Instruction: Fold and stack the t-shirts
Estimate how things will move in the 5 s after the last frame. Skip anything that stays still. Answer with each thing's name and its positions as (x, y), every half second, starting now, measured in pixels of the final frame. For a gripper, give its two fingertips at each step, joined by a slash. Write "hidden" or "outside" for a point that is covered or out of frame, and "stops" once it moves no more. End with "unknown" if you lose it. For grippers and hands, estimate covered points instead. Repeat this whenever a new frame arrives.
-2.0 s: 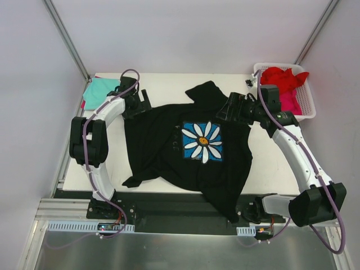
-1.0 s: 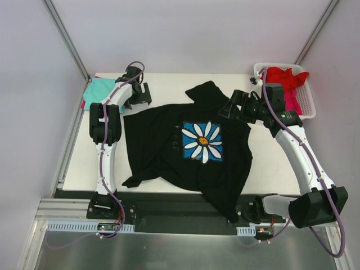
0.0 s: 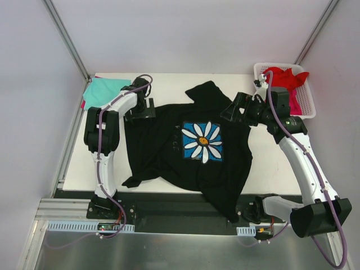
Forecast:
black t-shirt with daisy print: (192, 146) (192, 146) (187, 144) stops
robot's left gripper: (133, 122)/(151, 120) (137, 116)/(154, 114) (136, 108)/(152, 105) (132, 110)/(149, 106) (133, 110)/(149, 106) (133, 111)/(150, 108) (142, 89)/(160, 86) (153, 119)/(171, 117) (136, 137)/(156, 136) (139, 158)/(159, 157) (136, 167)/(155, 165)
robot's right gripper: (221, 114)/(237, 118) (221, 115)/(236, 118) (220, 116)/(235, 120) (213, 92)/(226, 95) (207, 95)/(216, 100) (208, 93)/(219, 98) (213, 99)/(225, 104) (210, 126)/(225, 129) (220, 145)/(240, 144) (214, 166)/(234, 164) (211, 173)/(230, 171)

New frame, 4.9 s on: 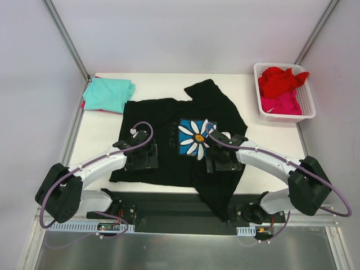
black t-shirt with daisy print: (184, 145) (184, 145) (183, 150) (182, 155) stops
robot's left gripper: (135, 168)/(155, 166) (136, 168)/(156, 166) (138, 175)/(157, 173) (137, 177)/(157, 175) (147, 131)/(168, 130) (137, 119)/(155, 116) (135, 113)/(152, 109) (133, 110)/(152, 106) (132, 108)/(150, 103) stops
robot's right gripper: (212, 172)/(232, 170) (208, 178)/(227, 177) (200, 192)/(219, 188) (205, 189)/(226, 185) (216, 138)/(237, 140) (211, 120)/(228, 123) (220, 119)/(236, 123) (220, 125)/(236, 129) (223, 128)/(239, 133) (227, 131)/(244, 134) (232, 129)/(249, 131)

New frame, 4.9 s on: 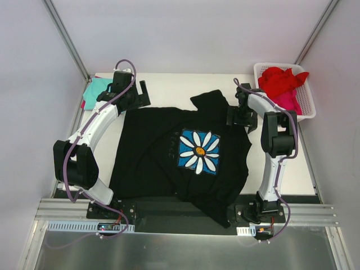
black t-shirt with daisy print: (184, 157) (184, 157) (184, 157) (184, 157) (184, 157) (184, 157) (184, 157) (186, 157) (191, 157) (194, 157) (197, 157)
robot's left gripper: (130, 106)/(149, 102) (129, 107)/(148, 103) (133, 109)/(152, 105) (133, 108)/(152, 104) (133, 109)/(152, 105) (132, 109)/(151, 105) (132, 110)/(151, 106) (131, 110)/(151, 106) (131, 112)/(150, 108) (155, 115)/(170, 111) (157, 117)/(170, 112)
robot's right gripper: (231, 131)/(248, 133) (231, 124)/(249, 126) (213, 139)/(230, 144) (207, 154)/(224, 158) (211, 161)/(229, 163) (219, 165)/(238, 165) (213, 153)/(230, 155) (212, 156)/(229, 161) (225, 158)/(243, 161) (228, 159)/(247, 161) (229, 159)/(247, 161)

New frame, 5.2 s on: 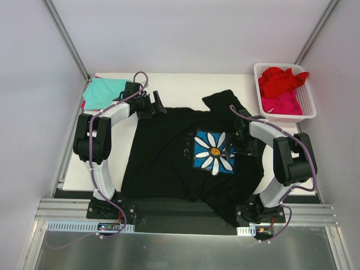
robot's left gripper: (152, 116)/(166, 111) (146, 117)/(161, 112) (141, 119)/(156, 114) (134, 120)/(150, 115) (133, 120)/(149, 115) (130, 119)/(147, 115) (141, 116)/(155, 111) (148, 113)/(163, 108) (152, 115)/(165, 110) (147, 113)/(160, 108) (142, 113)/(157, 109)
robot's right gripper: (228, 160)/(247, 161) (229, 158)/(247, 160) (229, 157)/(247, 158) (227, 157)/(245, 159) (214, 146)/(229, 150) (225, 147)/(243, 149) (226, 147)/(244, 149) (222, 141)/(239, 144) (210, 124)/(224, 129) (212, 124)/(225, 129) (216, 125)/(230, 129)

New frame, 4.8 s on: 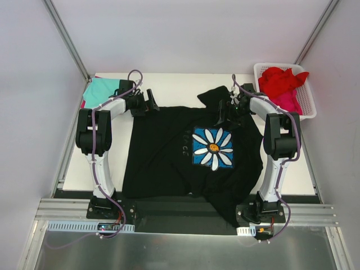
robot's left gripper: (145, 113)/(158, 109) (139, 113)/(154, 109) (139, 101)/(153, 96) (150, 104)/(161, 96) (144, 95)/(156, 88) (141, 98)/(155, 92) (137, 124)/(155, 119) (136, 138)/(154, 135) (139, 155)/(157, 152) stops
robot's right gripper: (215, 125)/(229, 129) (218, 126)/(232, 129) (217, 101)/(231, 104) (207, 98)/(216, 105) (204, 92)/(210, 100) (204, 105)/(212, 113) (220, 130)/(239, 132) (217, 157)/(237, 158) (217, 184)/(236, 185) (216, 195)/(232, 195) (216, 196)/(228, 196)

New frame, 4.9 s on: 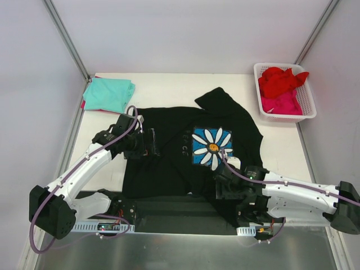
black t-shirt with daisy print: (196, 155) (196, 155) (196, 155) (196, 155) (196, 155) (196, 156) (196, 156) (196, 156) (194, 155) (188, 149) (185, 148)
robot's left gripper: (141, 156)/(159, 153) (140, 155)/(159, 153) (140, 155)/(159, 153) (141, 156)/(159, 153) (141, 156)/(159, 154) (148, 145)/(166, 142) (154, 131)/(170, 125) (150, 118)/(165, 112) (142, 116)/(157, 108) (139, 106)/(153, 98) (134, 105)/(146, 96)
robot's right gripper: (216, 196)/(228, 196) (218, 193)/(229, 193) (223, 195)/(224, 195) (211, 215)/(211, 214) (194, 227)/(202, 223) (218, 172)/(228, 173) (213, 152)/(221, 153) (212, 150)/(221, 151) (212, 152)/(220, 152) (215, 152)/(224, 153) (212, 139)/(220, 140)

